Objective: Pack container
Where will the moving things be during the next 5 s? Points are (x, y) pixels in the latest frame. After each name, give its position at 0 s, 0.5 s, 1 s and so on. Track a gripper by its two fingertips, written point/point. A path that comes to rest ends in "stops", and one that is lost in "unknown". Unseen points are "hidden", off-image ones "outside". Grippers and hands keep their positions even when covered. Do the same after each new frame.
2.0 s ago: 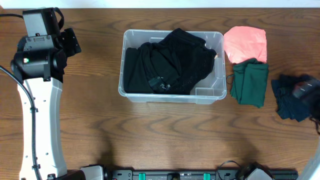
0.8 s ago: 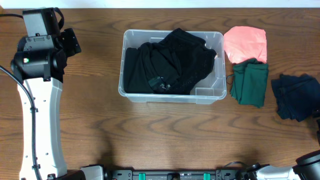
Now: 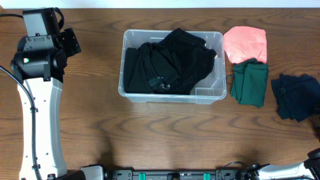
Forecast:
navy folded cloth: (296, 97) (296, 97) (294, 94) (293, 90) (291, 87) (292, 87) (288, 92) (298, 55) (242, 26) (186, 42) (188, 56)
robot's right gripper: (316, 106)/(318, 127) (307, 97)/(308, 115) (306, 91)/(304, 107) (295, 88)/(295, 102) (295, 90)/(294, 102) (294, 99)/(294, 102) (292, 102)/(292, 103) (308, 53)/(308, 53) (236, 24)/(237, 24) (193, 41)/(193, 41) (195, 62)/(195, 62)

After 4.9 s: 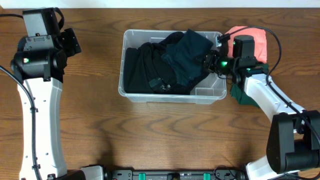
green folded cloth: (250, 82) (250, 82) (250, 82) (250, 82) (250, 82) (249, 82) (249, 83) (273, 44) (224, 34) (166, 37) (153, 54)
robot's right gripper: (194, 59)/(194, 59) (189, 49)/(197, 53) (226, 39)/(240, 45) (277, 61)/(290, 76) (256, 80)/(269, 88) (251, 81)/(260, 87) (252, 87)/(253, 88) (278, 45)/(279, 45) (235, 22)/(235, 22) (163, 41)/(163, 41) (158, 56)/(158, 56)

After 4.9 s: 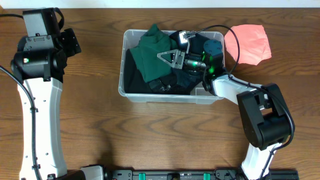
green folded cloth: (154, 54) (150, 57) (147, 60) (145, 63) (150, 60) (155, 58) (152, 60) stops
robot's right gripper: (158, 55)/(158, 55) (152, 62)/(154, 63) (148, 54)/(150, 55) (155, 46)/(155, 46) (145, 61)/(145, 61) (163, 58)/(163, 58) (191, 27)/(201, 24) (273, 45)/(284, 61) (279, 53)/(295, 66) (276, 51)/(289, 62) (284, 24)/(303, 34)

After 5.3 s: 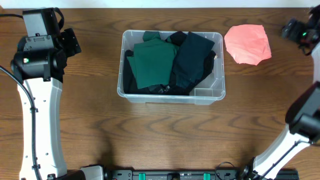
pink cloth: (247, 44) (247, 44) (246, 44) (240, 44) (235, 43) (236, 43) (241, 42) (261, 28) (231, 16) (175, 25) (166, 36)
robot's right gripper: (283, 28)/(302, 38) (265, 44)/(282, 54) (248, 45)/(265, 53) (244, 41)/(257, 49) (240, 49)/(244, 53) (241, 51)/(242, 52) (247, 50)/(247, 50) (282, 6)/(282, 6) outside (186, 1)/(186, 1) (167, 17)/(167, 17)

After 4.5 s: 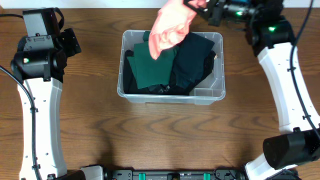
green folded cloth: (152, 60) (152, 62) (152, 62) (153, 62) (153, 62) (153, 62) (153, 64) (152, 64) (151, 65) stops
pink cloth: (171, 26) (165, 36) (172, 45) (180, 49) (182, 51) (181, 52) (180, 56) (180, 56) (177, 58) (175, 59) (178, 56)
robot's right gripper: (183, 3)/(183, 3) (167, 19)/(167, 19) (193, 47)/(193, 47) (202, 61)/(203, 61) (194, 55)/(213, 45) (181, 33)/(184, 32) (167, 57)/(167, 57) (167, 54)/(170, 53) (161, 65)/(161, 65) (162, 61)/(163, 61) (195, 40)/(195, 40)

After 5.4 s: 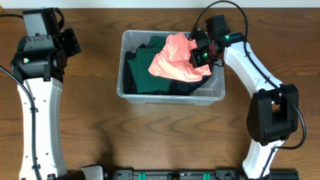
robot's right gripper: (190, 61)/(190, 61) (185, 40)/(185, 40) (159, 48)/(159, 48) (159, 49)/(159, 49) (176, 41)/(176, 41) (172, 52)/(173, 51) (190, 26)/(216, 15) (205, 47)/(232, 38) (213, 41)/(242, 32) (252, 34)/(288, 29) (250, 77)/(282, 76)

